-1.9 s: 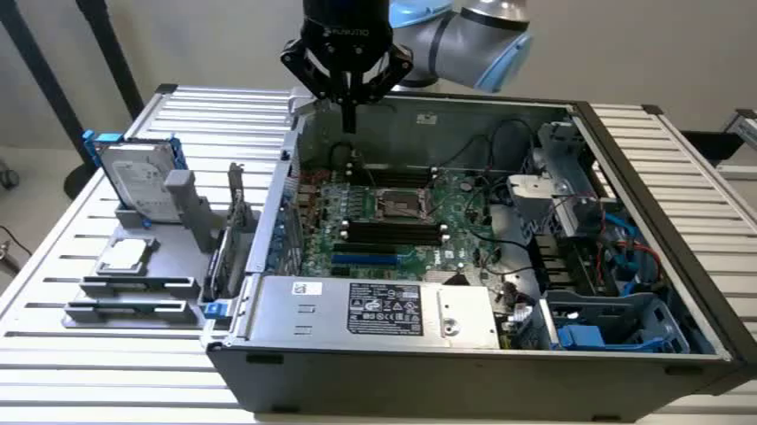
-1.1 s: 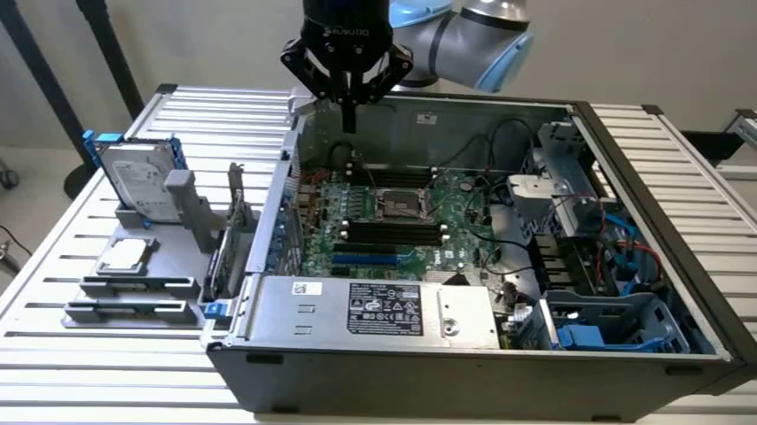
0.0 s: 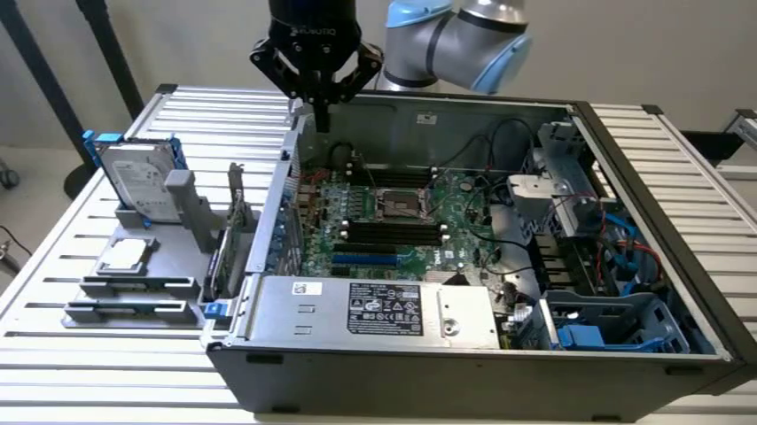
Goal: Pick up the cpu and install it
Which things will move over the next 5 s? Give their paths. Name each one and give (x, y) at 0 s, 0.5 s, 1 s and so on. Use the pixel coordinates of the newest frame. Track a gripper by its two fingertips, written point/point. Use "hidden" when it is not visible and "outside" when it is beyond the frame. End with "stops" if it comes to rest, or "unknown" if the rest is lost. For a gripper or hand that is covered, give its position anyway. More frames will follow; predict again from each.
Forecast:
gripper: (325, 128)/(324, 128) (305, 130)/(304, 129) (285, 132)/(285, 131) (266, 134)/(265, 134) (246, 136)/(246, 136) (227, 138)/(227, 138) (208, 140)/(208, 140) (190, 142)/(189, 142) (171, 145)/(171, 145) (152, 147)/(152, 147) (135, 149)/(134, 149)

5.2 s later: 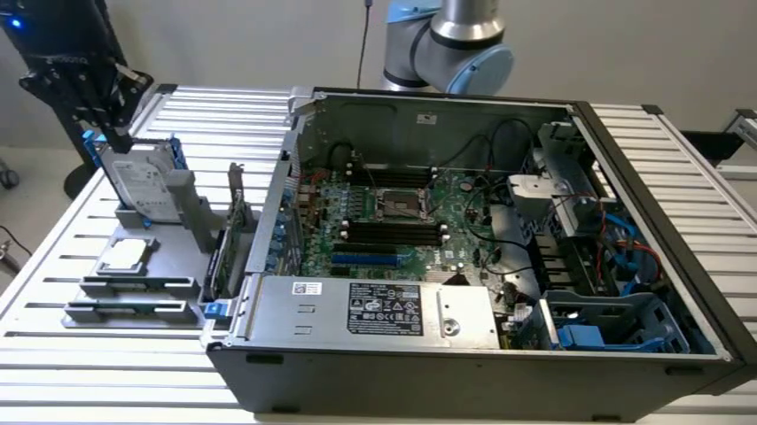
gripper: (127, 150)/(127, 150) (109, 152)/(109, 152) (96, 153)/(95, 153) (96, 153)/(95, 153) (96, 153)/(95, 153) (96, 154)/(94, 153) (104, 154)/(86, 153) (112, 153)/(75, 151) (116, 160)/(71, 158) (116, 170)/(70, 169) (116, 180)/(70, 178)

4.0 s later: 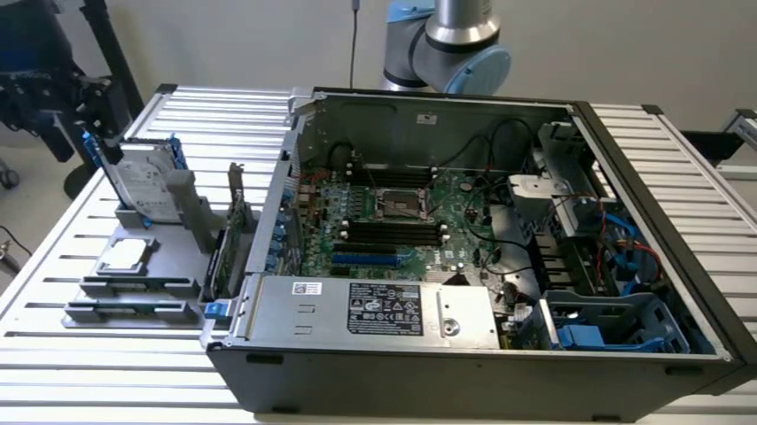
gripper: (116, 160)/(71, 158) (116, 170)/(70, 169) (116, 180)/(70, 178) (117, 188)/(72, 187) (118, 196)/(73, 194) (120, 202)/(75, 201) (122, 208)/(77, 208) (123, 211)/(79, 211) (126, 214)/(82, 214) (130, 218)/(85, 218) (133, 223)/(89, 223)

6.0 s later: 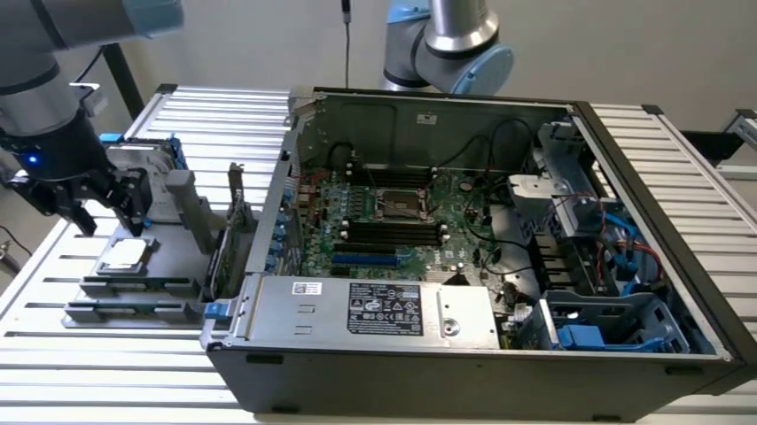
gripper: (138, 232)/(95, 232) (141, 236)/(98, 237) (142, 240)/(101, 241) (143, 244)/(102, 244) (145, 247)/(104, 248) (146, 251)/(105, 251) stops

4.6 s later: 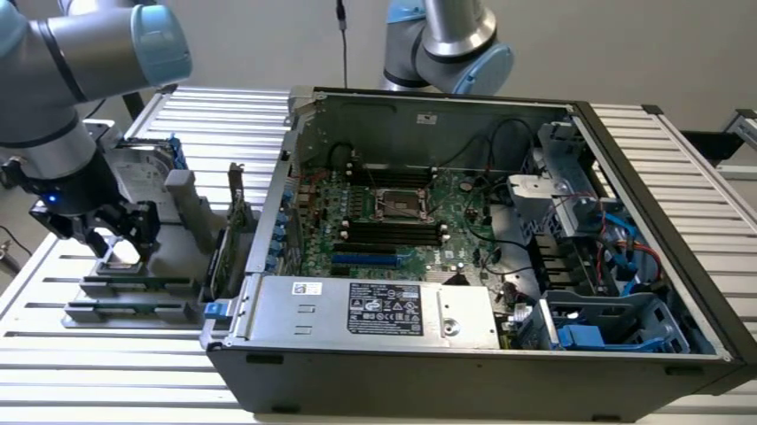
square silver CPU: (125, 254) (125, 254) (125, 254) (125, 254) (125, 254) (126, 254) (126, 254) (126, 254) (126, 253) (122, 246) (115, 236)
gripper: (146, 255)/(107, 253) (147, 255)/(108, 254) (148, 255)/(108, 254) (148, 256)/(108, 254) (148, 256)/(109, 254) (148, 256)/(109, 254) (147, 256)/(111, 255) (145, 257)/(113, 255) (145, 256)/(113, 254) (142, 250)/(110, 248) (136, 240)/(103, 238)

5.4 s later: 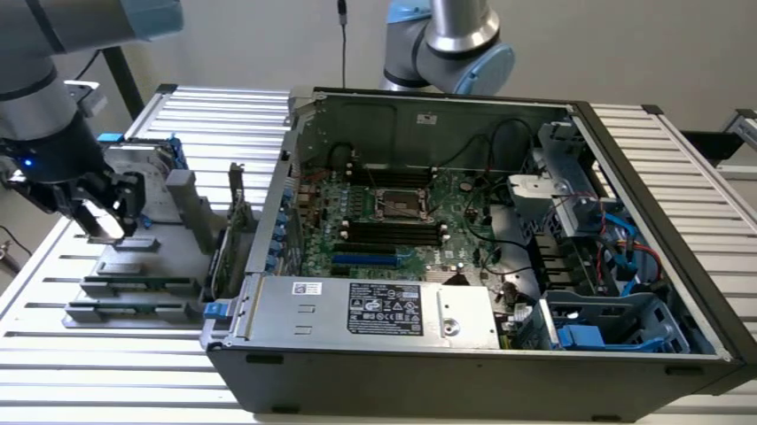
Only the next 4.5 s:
square silver CPU: (109, 228) (102, 216) (96, 204) (92, 191) (90, 177) (96, 163) (107, 150) (124, 140) (143, 135) (164, 135)
gripper: (131, 232)/(96, 230) (124, 220)/(88, 218) (118, 208)/(81, 206) (114, 196)/(76, 194) (115, 182)/(75, 180) (119, 167)/(78, 165) (132, 153)/(90, 151) (148, 144)/(105, 142) (168, 139)/(124, 137) (189, 138)/(145, 136)

